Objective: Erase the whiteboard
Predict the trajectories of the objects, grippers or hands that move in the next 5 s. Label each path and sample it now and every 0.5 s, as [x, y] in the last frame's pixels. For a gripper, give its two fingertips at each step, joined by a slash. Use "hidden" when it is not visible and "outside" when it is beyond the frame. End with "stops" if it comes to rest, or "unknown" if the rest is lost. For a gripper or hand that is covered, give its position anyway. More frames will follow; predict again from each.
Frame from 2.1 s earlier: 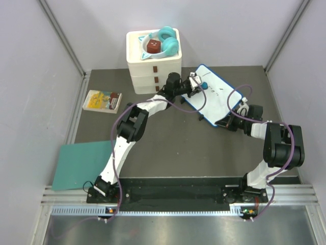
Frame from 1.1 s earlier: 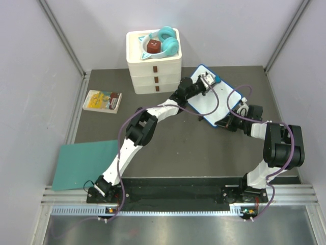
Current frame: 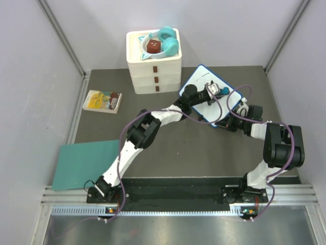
blue bone-shaped eraser: [224, 92] [205, 80] [224, 85] [230, 89] [218, 78] [231, 91] [229, 91] [204, 71] [203, 68] [210, 69] [207, 69]
robot's left gripper: [222, 90]/[224, 93] [201, 78]/[203, 80] [222, 83]/[223, 85] [232, 88]/[233, 91] [217, 77]/[219, 79] [233, 92]/[234, 95] [229, 90]/[231, 93] [201, 70]/[203, 72] [202, 67]/[205, 69] [210, 69]/[212, 70] [205, 68]/[207, 70]

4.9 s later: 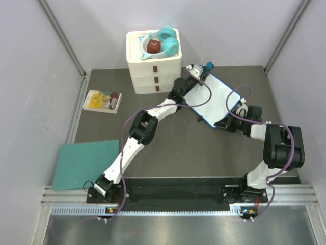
blue bone-shaped eraser: [208, 67] [201, 78] [194, 81] [194, 73] [191, 82] [198, 71] [211, 69] [207, 67] [203, 66] [209, 68] [199, 68]
robot's left gripper: [207, 66]/[209, 68] [199, 77]/[202, 79] [190, 83]/[193, 84] [196, 70]/[198, 71] [191, 82]/[193, 84] [197, 68]/[199, 69] [213, 70]/[215, 72] [207, 66]/[209, 68] [200, 64]/[202, 66] [209, 68]/[211, 70] [199, 68]/[201, 69]

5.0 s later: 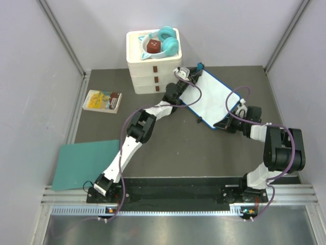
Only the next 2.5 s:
blue bone-shaped eraser: [199, 68] [195, 80] [191, 89] [187, 89] [187, 105] [187, 107]
robot's left gripper: [199, 68]/[201, 69] [194, 80]/[196, 82] [192, 89]/[194, 90] [188, 80]/[193, 84] [168, 91]/[182, 99] [152, 109]/[168, 114]
robot's right gripper: [215, 127]/[215, 127] [215, 127]/[215, 127] [214, 128]/[214, 128] [210, 134]/[216, 138] [215, 133]/[224, 137] [216, 133]/[228, 137]

